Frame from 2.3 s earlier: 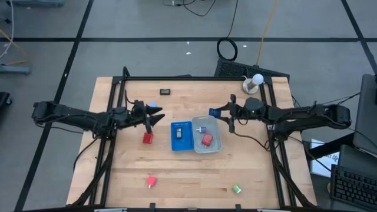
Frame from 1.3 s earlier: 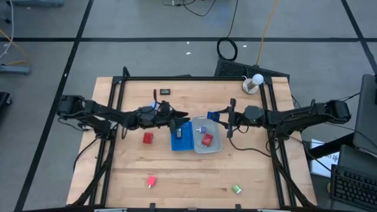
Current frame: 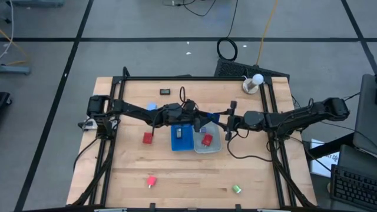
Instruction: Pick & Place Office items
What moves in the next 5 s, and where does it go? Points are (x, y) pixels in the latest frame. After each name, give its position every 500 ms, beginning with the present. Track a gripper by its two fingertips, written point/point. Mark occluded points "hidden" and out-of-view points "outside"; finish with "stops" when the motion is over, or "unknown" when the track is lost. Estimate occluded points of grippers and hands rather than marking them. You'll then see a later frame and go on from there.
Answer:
small blue and gray device: (213, 117) (213, 118) (213, 117) (213, 116) (212, 115) (203, 117) (199, 120) (201, 129) (184, 122) (166, 117) (161, 122)
robot's left gripper: (211, 114)/(213, 118) (211, 116)/(213, 121) (211, 116)/(212, 118) (211, 114)/(212, 116) (210, 113)/(210, 115) (199, 113)/(199, 115) (198, 119)/(198, 121) (200, 125)/(200, 128) (188, 119)/(188, 122) (157, 112)/(158, 114) (157, 124)/(157, 126)
robot's right gripper: (213, 121)/(214, 114) (212, 121)/(213, 114) (213, 120)/(214, 113) (212, 121)/(214, 112) (219, 122)/(220, 111) (228, 121)/(229, 111) (233, 122)/(234, 113) stops

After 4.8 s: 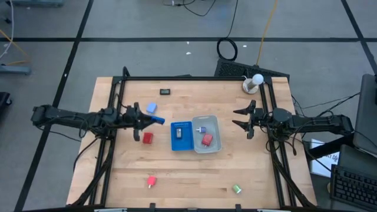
small blue and gray device: (157, 120) (166, 126) (175, 133) (184, 140) (185, 138) stops
robot's left gripper: (156, 119)/(156, 121) (161, 127)/(161, 129) (176, 135)/(176, 137) (184, 137)/(184, 139) (185, 135)/(185, 137) (185, 134)/(186, 138) (185, 125)/(186, 130) (185, 122)/(186, 127) (169, 114)/(169, 121) (155, 122)/(155, 128) (148, 118)/(148, 124)

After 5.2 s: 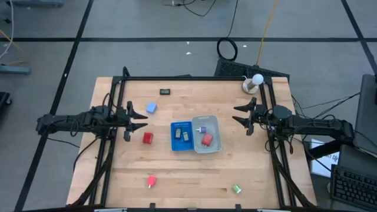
robot's right gripper: (232, 116)/(234, 109) (232, 116)/(234, 109) (235, 131)/(232, 123) (235, 166)/(230, 156) (229, 200)/(225, 189) (234, 189)/(237, 180) (235, 194)/(239, 186) (234, 190)/(237, 181) (236, 189)/(238, 180) (238, 186)/(239, 181) (236, 178)/(237, 172)

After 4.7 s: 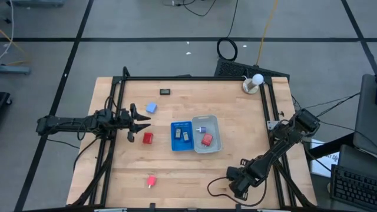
green charger plug: hidden hidden (233, 149) (230, 133) (227, 123) (227, 115) (226, 112) (220, 116) (210, 123) hidden hidden
robot's right gripper: (239, 185)/(240, 180) (234, 172)/(235, 166) (235, 149)/(236, 144) (227, 132)/(228, 127) (223, 122)/(224, 117) (224, 117)/(224, 112) (224, 115)/(225, 110) (220, 118)/(221, 113) (208, 126)/(208, 121) (203, 129)/(204, 124) (205, 129)/(205, 125)

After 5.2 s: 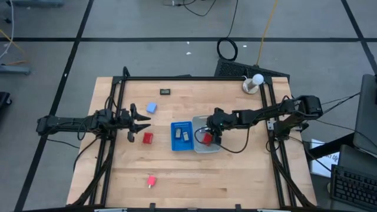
robot's right gripper: (206, 130)/(207, 125) (207, 131)/(208, 126) (209, 131)/(210, 126) (209, 131)/(210, 126) (209, 131)/(210, 126) (209, 131)/(210, 126) (209, 133)/(210, 125) (208, 132)/(209, 124) (207, 130)/(209, 122) (209, 125)/(210, 117) (215, 124)/(216, 116)

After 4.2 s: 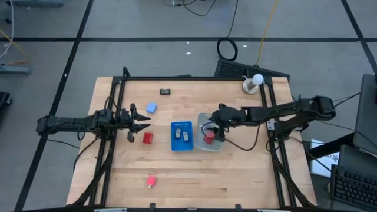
robot's left gripper: (151, 119)/(151, 125) (151, 119)/(151, 125) (151, 119)/(151, 125) (151, 119)/(151, 125) (151, 119)/(151, 124) (150, 118)/(150, 123) (153, 122)/(152, 126) (159, 133)/(159, 138) (156, 173)/(156, 178) (157, 193)/(156, 198) (147, 181)/(146, 186)
robot's right gripper: (207, 128)/(209, 120) (210, 124)/(211, 116) (220, 123)/(221, 115) (231, 133)/(228, 125) (236, 141)/(232, 133) stops

